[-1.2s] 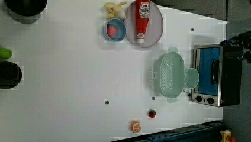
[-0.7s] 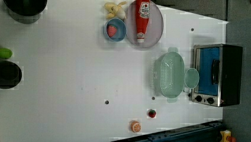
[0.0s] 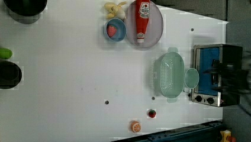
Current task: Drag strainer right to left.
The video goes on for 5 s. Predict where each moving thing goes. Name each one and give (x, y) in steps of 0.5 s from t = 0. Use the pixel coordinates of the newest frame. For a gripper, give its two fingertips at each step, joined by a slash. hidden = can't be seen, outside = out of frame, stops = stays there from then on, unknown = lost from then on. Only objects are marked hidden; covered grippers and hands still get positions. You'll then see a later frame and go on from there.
green oval strainer: (169, 75) (169, 75) (169, 75) (168, 75) (161, 75) (148, 75) (136, 76) (125, 78) (119, 81) (107, 81) (98, 81)
black robot gripper: (203, 72)/(211, 89) (166, 74)/(172, 90) (163, 72)/(166, 87) (160, 70)/(161, 85) (153, 70)/(154, 85) (138, 70)/(139, 86) (124, 71)/(125, 88) (110, 73)/(111, 90) (102, 73)/(103, 92) (90, 73)/(91, 92) (92, 69)/(94, 89)

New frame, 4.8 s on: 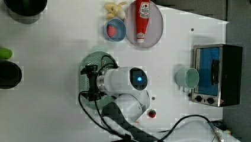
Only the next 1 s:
black robot gripper: (81, 73)/(82, 93) (107, 63)/(113, 82) (133, 52)/(143, 72)

